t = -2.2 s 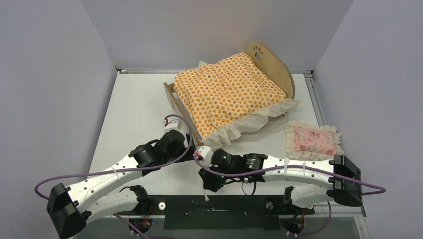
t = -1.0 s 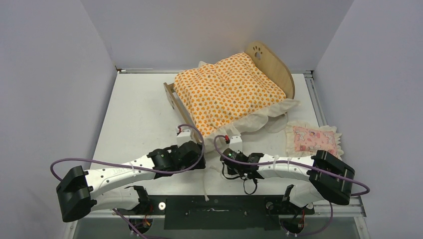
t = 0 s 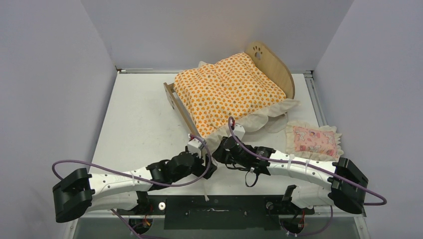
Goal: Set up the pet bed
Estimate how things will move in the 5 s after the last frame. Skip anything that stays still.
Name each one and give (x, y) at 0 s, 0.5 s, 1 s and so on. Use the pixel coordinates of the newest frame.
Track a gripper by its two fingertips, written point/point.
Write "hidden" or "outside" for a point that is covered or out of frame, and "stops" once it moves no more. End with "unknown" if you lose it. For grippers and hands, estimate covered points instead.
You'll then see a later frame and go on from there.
robot's left gripper: (205, 161)/(216, 166) (208, 164)/(209, 164) (193, 164)/(194, 165) (180, 170)/(193, 173) (174, 166)/(187, 164) (184, 165)/(197, 163) (195, 163)/(205, 160) (199, 159)/(208, 156) (201, 160)/(207, 157) (202, 157)/(207, 155) (202, 160)/(204, 159)
robot's right gripper: (213, 155)/(215, 155) (211, 155)/(213, 155) (208, 163)/(211, 163) (208, 184)/(214, 180) (201, 195)/(208, 188) (217, 189)/(219, 188) (219, 187)/(221, 185) (223, 187)/(225, 185) (226, 188)/(227, 187) stops

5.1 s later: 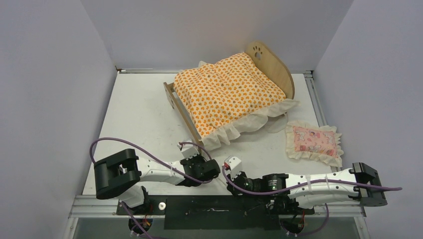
robot's left gripper: (203, 160)/(203, 159) (201, 158)/(202, 158) (201, 158)/(202, 158) (201, 161)/(202, 161) (204, 160)/(205, 159) (205, 161)/(205, 161) (213, 161)/(218, 160) (196, 160)/(212, 159) (182, 160)/(191, 157) (188, 161)/(195, 155) (192, 160)/(196, 156)
robot's right gripper: (228, 187)/(229, 186) (214, 160)/(216, 159) (203, 156)/(205, 155) (199, 158)/(201, 157) (198, 166)/(201, 164) (208, 160)/(213, 158) (219, 162)/(225, 158) (222, 161)/(228, 157) (220, 165)/(226, 161) (218, 169)/(224, 165) (218, 168)/(224, 164)

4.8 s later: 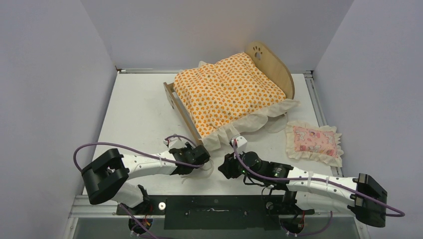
robot's left gripper: (191, 162)/(197, 156) (195, 156)/(196, 155) (187, 162)/(188, 161) (187, 164)/(187, 164) (184, 163)/(184, 163) (177, 166)/(177, 165) (187, 165)/(187, 165) (197, 154)/(198, 154) (191, 118)/(192, 118) (178, 108)/(179, 108) (167, 104)/(168, 104)
robot's right gripper: (219, 168)/(225, 164) (218, 168)/(224, 164) (216, 175)/(221, 170) (205, 173)/(213, 169) (213, 170)/(215, 169) (215, 154)/(217, 153) (219, 131)/(222, 130) (222, 138)/(224, 136) (232, 161)/(234, 161) (227, 170)/(229, 169) (221, 170)/(222, 169)

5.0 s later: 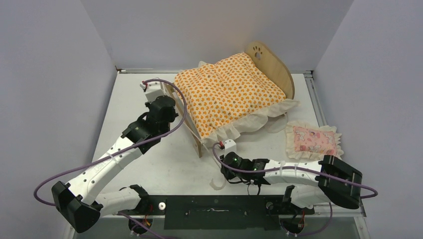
robot's left gripper: (167, 105)/(168, 104) (168, 104)/(169, 104) (190, 115)/(191, 115) (210, 170)/(214, 172) (180, 128)/(198, 126) (170, 117)/(184, 113) (178, 112)/(181, 111) (176, 115)/(179, 113) stops
robot's right gripper: (221, 171)/(223, 170) (227, 170)/(229, 169) (213, 161)/(215, 160) (227, 145)/(236, 142) (259, 115)/(277, 117) (271, 107)/(289, 112) (235, 119)/(246, 118) (201, 144)/(208, 140) (200, 144)/(201, 143) (201, 159)/(205, 156) (261, 108)/(274, 110)

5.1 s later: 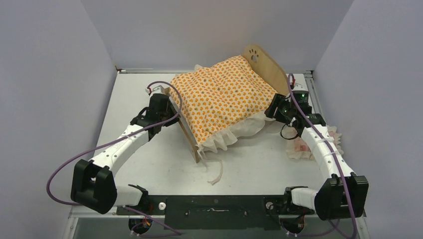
wooden pet bed frame: (227, 105) (227, 105) (227, 105) (227, 105) (225, 109) (219, 119) (219, 119) (218, 119) (216, 117) (215, 114) (213, 115)
orange-patterned ruffled cushion: (225, 103) (225, 103) (225, 103) (225, 103) (223, 107) (216, 116) (217, 116) (217, 117) (215, 116) (213, 113) (211, 115)
robot's left gripper: (176, 118)/(179, 116) (175, 118)/(179, 117) (176, 119)/(179, 117) (176, 119)/(179, 117) (177, 124)/(180, 123) (184, 150)/(188, 149) (164, 120)/(174, 118) (167, 98)/(179, 94) (173, 122)/(179, 119) (177, 142)/(186, 138) (147, 107)/(163, 102)
robot's right gripper: (265, 113)/(277, 116) (256, 123)/(260, 124) (254, 134)/(257, 135) (271, 115)/(283, 119) (274, 100)/(282, 101) (250, 88)/(260, 88) (275, 94)/(288, 98) (260, 111)/(268, 120) (250, 106)/(257, 112) (232, 81)/(240, 84) (271, 96)/(283, 101)

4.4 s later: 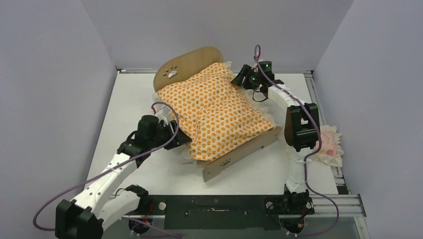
wooden pet bed frame: (215, 114) (213, 115) (213, 115) (208, 114) (199, 113) (195, 113) stops
orange-patterned ruffled cushion: (214, 113) (212, 114) (211, 115) (207, 115) (199, 115) (197, 117) (196, 117) (196, 117) (196, 117) (195, 116) (193, 114)
robot's left gripper: (184, 142)/(191, 139) (153, 117)/(168, 112) (146, 76)/(163, 76) (157, 71)/(165, 72) (140, 99)/(144, 100) (120, 91)/(140, 90) (203, 124)/(219, 132) (231, 151)/(242, 159) (228, 149)/(229, 149) (224, 115)/(225, 115) (218, 105)/(219, 106)
robot's right gripper: (232, 83)/(239, 86) (269, 87)/(281, 92) (264, 124)/(274, 131) (255, 125)/(264, 132) (249, 99)/(259, 105) (253, 92)/(266, 95) (265, 120)/(280, 123) (267, 130)/(282, 134) (264, 134)/(278, 137) (256, 133)/(266, 132) (234, 133)/(243, 129)

